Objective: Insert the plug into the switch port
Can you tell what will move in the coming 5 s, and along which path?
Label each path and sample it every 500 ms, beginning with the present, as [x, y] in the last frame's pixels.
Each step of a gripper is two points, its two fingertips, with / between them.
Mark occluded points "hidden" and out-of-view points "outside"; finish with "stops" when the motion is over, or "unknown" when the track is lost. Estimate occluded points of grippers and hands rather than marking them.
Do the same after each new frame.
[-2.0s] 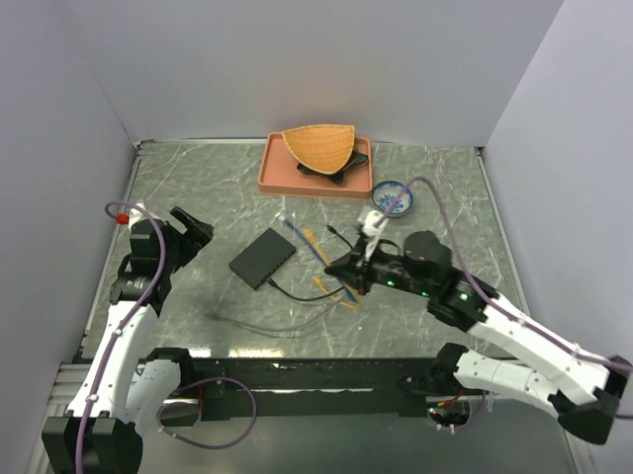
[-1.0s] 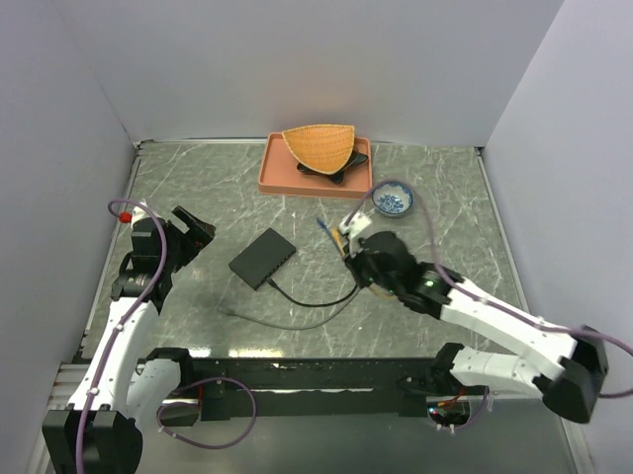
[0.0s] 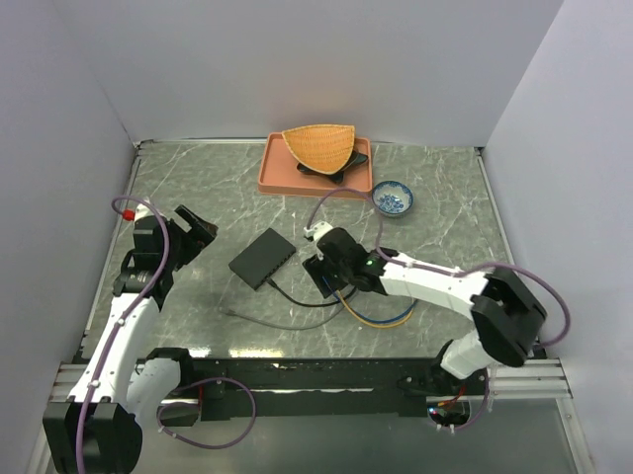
blue network cable: [372, 305] [372, 305] [372, 305] [373, 304] [373, 301] [372, 293] [369, 283] [375, 283] stops
yellow network cable: [376, 309] [376, 309] [376, 309] [376, 309] [378, 304] [383, 287] [426, 253] [477, 253] [401, 268] [364, 283] [355, 284]
robot's left gripper: [191, 247]/[214, 226] [192, 248]/[215, 227] [193, 248]/[216, 227] [193, 248]/[216, 227] [192, 247]/[215, 227] [191, 247]/[215, 227] [191, 247]/[215, 227] [192, 247]/[216, 227] [208, 241]/[230, 225] [240, 242]/[258, 231] [272, 242]/[290, 235]
robot's right gripper: [319, 286]/[338, 271] [315, 284]/[331, 273] [325, 277]/[341, 269] [332, 283]/[342, 278] [339, 285]/[339, 285] [347, 262]/[347, 262] [417, 204]/[417, 204] [475, 198]/[475, 198] [356, 248]/[356, 248] [322, 275]/[322, 275] [320, 274]/[320, 274]

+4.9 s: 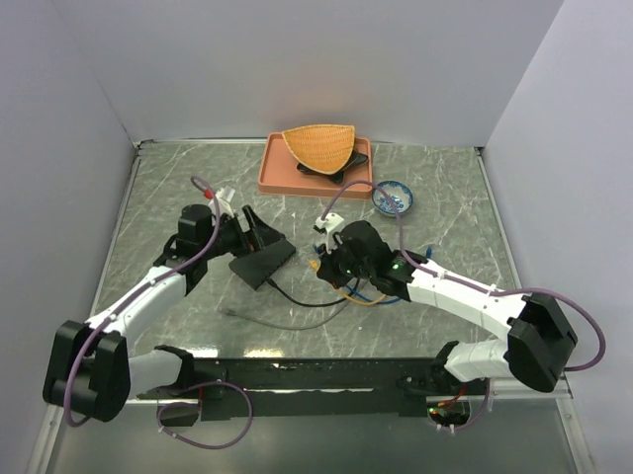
yellow network cable: [356, 285] [352, 279] [354, 277] [357, 279] [359, 280] [360, 280] [359, 278] [358, 281] [372, 282] [381, 268] [377, 268]
robot's left gripper: [266, 243]/[284, 236] [284, 245]/[302, 239] [296, 250]/[311, 243] [318, 248]/[327, 245] [325, 247]/[325, 247] [323, 241]/[324, 241] [323, 239]/[323, 239] [324, 239]/[325, 239] [309, 233]/[323, 233] [309, 236]/[326, 234] [320, 236]/[331, 234]
robot's right gripper: [319, 274]/[319, 274] [319, 276]/[319, 276] [325, 268]/[325, 268] [326, 266]/[326, 266] [327, 265]/[327, 265] [327, 263]/[357, 248] [316, 271]/[334, 257] [321, 263]/[321, 263] [338, 259]/[338, 259] [337, 254]/[337, 254] [334, 252]/[334, 252]

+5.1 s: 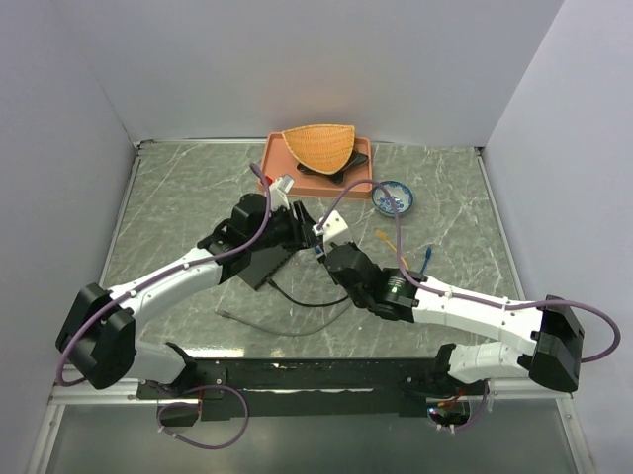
yellow network cable: [376, 269] [369, 268] [357, 265] [360, 271] [371, 283] [370, 289] [372, 299] [374, 303] [360, 316] [315, 338] [315, 340]
robot's left gripper: [323, 237]/[332, 236] [326, 234]/[328, 234] [308, 230]/[310, 230] [308, 235]/[309, 236] [310, 238]/[310, 239] [311, 240]/[312, 241] [313, 241]/[314, 242] [277, 220]/[294, 233] [255, 225]/[282, 224] [239, 227]/[268, 221] [227, 233]/[255, 225]
robot's right gripper: [334, 252]/[334, 252] [328, 257]/[334, 253] [325, 252]/[352, 235] [317, 261]/[329, 245] [312, 259]/[316, 248] [310, 256]/[311, 251] [311, 256]/[311, 254] [333, 236]/[335, 234] [321, 251]/[324, 250] [310, 271]/[312, 269] [304, 274]/[306, 272]

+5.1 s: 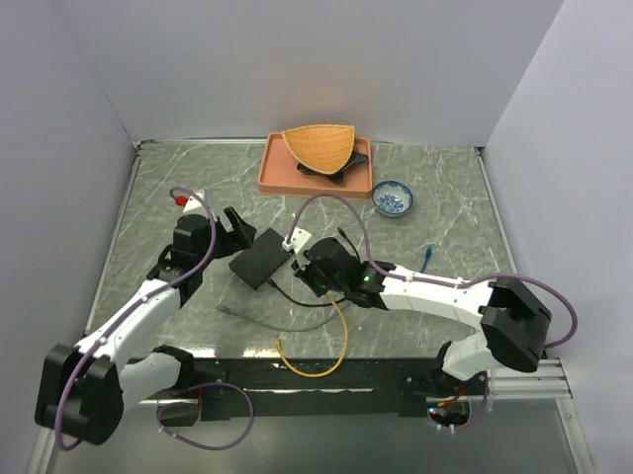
yellow network cable: [315, 341] [309, 337] [304, 336] [302, 337] [297, 334] [294, 333] [293, 332] [292, 331] stops
robot's left gripper: [226, 237]/[254, 229] [232, 254]/[256, 243] [237, 254]/[260, 243] [239, 253]/[262, 242] [242, 251]/[263, 242] [247, 249]/[265, 241] [249, 249]/[266, 241] [249, 248]/[267, 240] [251, 247]/[268, 239] stops
robot's right gripper: [303, 278]/[305, 276] [294, 280]/[296, 278] [295, 287]/[297, 285] [292, 289]/[294, 287] [290, 287]/[291, 286] [288, 284]/[290, 282] [286, 282]/[288, 280] [287, 280]/[289, 278] stops

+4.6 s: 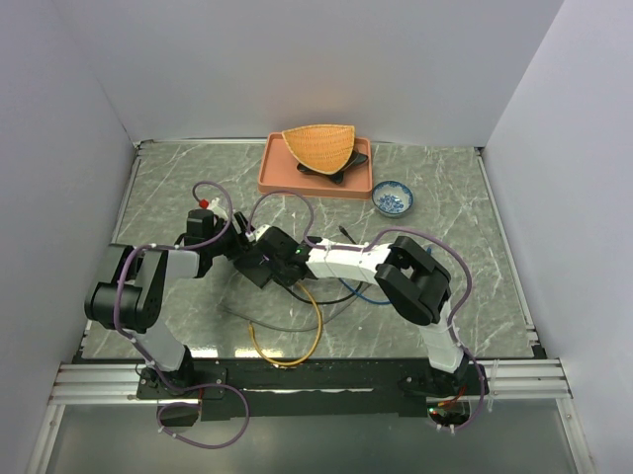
robot's left gripper: [253, 247]/[268, 240] [255, 245]/[268, 239] [255, 243]/[268, 237] [254, 241]/[267, 235] [252, 241]/[267, 235] [243, 251]/[263, 240] [226, 246]/[250, 234] [210, 231]/[235, 220] [193, 220]/[219, 212] stops
robot's right gripper: [288, 277]/[290, 275] [288, 276]/[290, 274] [287, 272]/[289, 271] [286, 270]/[288, 268] [286, 270]/[288, 268] [283, 277]/[287, 274] [281, 282]/[294, 270] [296, 277]/[321, 257] [317, 264]/[345, 249] [326, 271]/[349, 262] [334, 270]/[334, 270]

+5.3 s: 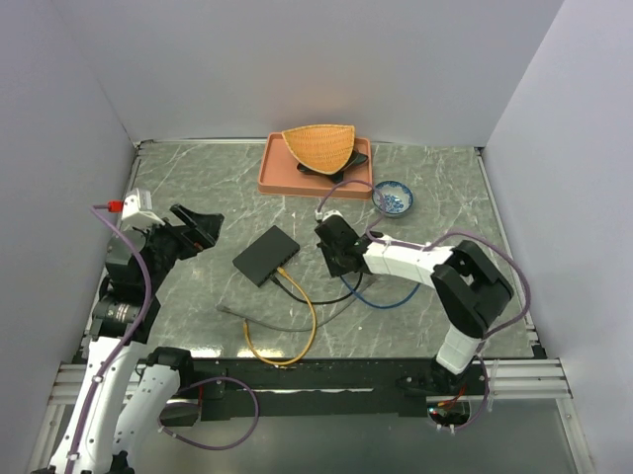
blue network cable: [378, 285] [368, 277] [355, 280] [346, 282] stops
robot's left gripper: [194, 225]/[220, 214] [211, 228]/[235, 219] [239, 223]/[255, 224] [258, 227]/[268, 238] [281, 238]/[288, 248] [294, 239]/[297, 243] [294, 237]/[296, 240] [293, 237]/[296, 240] [290, 234]/[298, 242] [291, 236]/[297, 240] [295, 237]/[295, 238]
robot's right gripper: [336, 268]/[336, 268] [330, 252]/[330, 252] [319, 267]/[319, 267] [313, 274]/[313, 274] [313, 274]/[313, 274] [314, 276]/[314, 276] [315, 276]/[315, 276] [316, 275]/[316, 275] stops

